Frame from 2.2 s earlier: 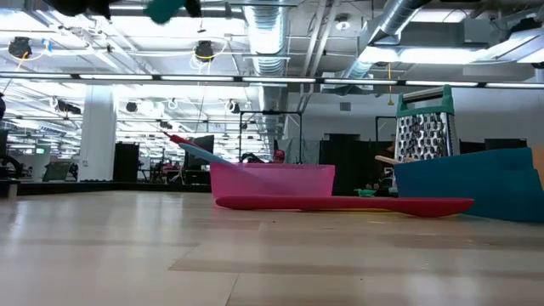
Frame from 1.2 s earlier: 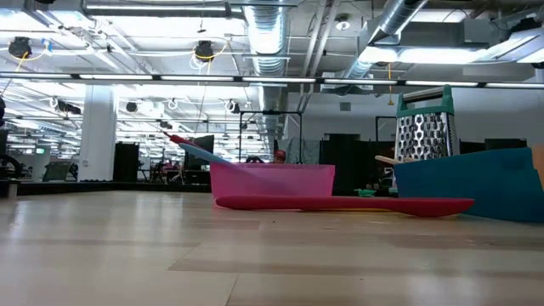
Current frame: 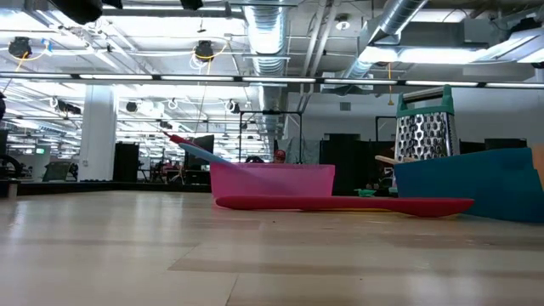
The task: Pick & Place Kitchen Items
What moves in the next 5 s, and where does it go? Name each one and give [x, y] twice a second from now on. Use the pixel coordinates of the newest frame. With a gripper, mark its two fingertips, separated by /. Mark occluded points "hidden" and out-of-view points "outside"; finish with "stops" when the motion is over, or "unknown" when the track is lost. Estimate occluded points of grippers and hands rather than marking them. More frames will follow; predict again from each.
teal spatula: hidden hidden hidden hidden hidden hidden hidden hidden [371, 15] [483, 25] [500, 35]
robot's right gripper: outside outside outside outside outside outside outside outside outside [417, 19]/[417, 19] [435, 32]/[436, 33]

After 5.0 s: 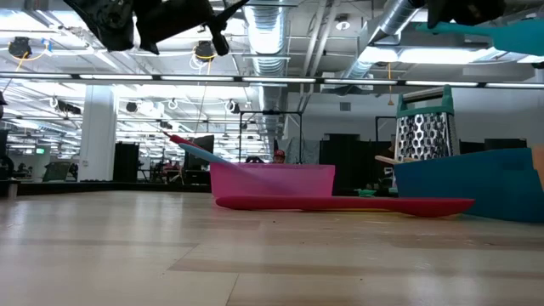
teal spatula: [500, 35] [501, 33] [497, 47] [473, 88] [495, 123] [510, 154] [508, 167] hidden hidden hidden hidden
robot's left gripper: outside [246, 1]/outside outside outside outside outside outside outside [221, 41]/[202, 14] [262, 135]/[247, 122] [271, 198]/[263, 198]
robot's right gripper: [435, 32]/[436, 33] [438, 28]/[439, 29] [430, 41]/[431, 41] [416, 80]/[417, 81] [434, 90]/[435, 91] [463, 134]/[464, 134] [455, 142]/[462, 144] [427, 108]/[441, 124] [411, 18]/[416, 44] [416, 10]/[418, 39] [417, 9]/[418, 38]

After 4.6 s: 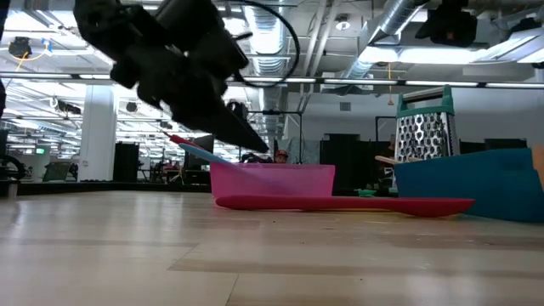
red slotted spoon: [344, 204] [344, 204] [337, 203] [314, 182] [268, 91] hidden hidden hidden hidden hidden hidden
robot's left gripper: [268, 146]/[255, 137] [270, 212]/[263, 213] [268, 233]/[268, 236] [255, 200]/[254, 200] [237, 98]/[237, 94] outside outside outside outside outside outside
robot's right gripper: [416, 9]/[419, 39] [417, 9]/[418, 38] [415, 11]/[417, 38] [411, 14]/[414, 38] outside/[394, 18] outside/[351, 1] outside outside outside outside outside

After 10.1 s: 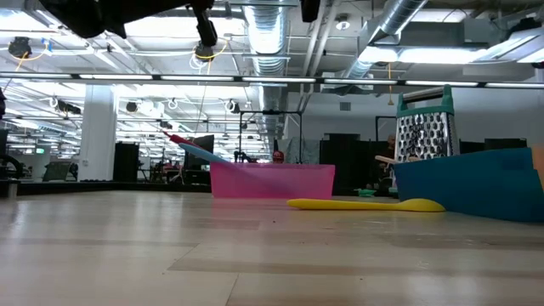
red slotted spoon: hidden hidden hidden [229, 39] [233, 80] [241, 112] [241, 133] [241, 151] [241, 163] stops
robot's left gripper: outside outside [230, 1]/outside [220, 42]/[221, 40] [224, 81]/[225, 81] [231, 110]/[231, 110] [230, 138]/[230, 138] [235, 136]/[237, 136] [247, 106]/[254, 103] [235, 10]/outside [282, 57]/[289, 44]

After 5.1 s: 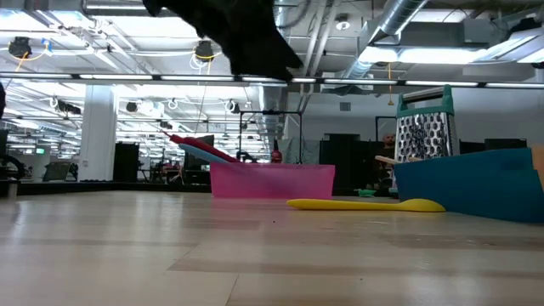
yellow spoon: [366, 205] [366, 205] [366, 205] [366, 205] [366, 205] [358, 192] [336, 158] [314, 125] hidden hidden hidden
robot's left gripper: [292, 71]/[299, 59] [324, 141]/[332, 136] [342, 175]/[355, 174] [339, 192]/[353, 190] [337, 212]/[351, 215] [333, 226]/[334, 226] [327, 187]/[328, 187] [299, 127]/[300, 125] outside outside outside

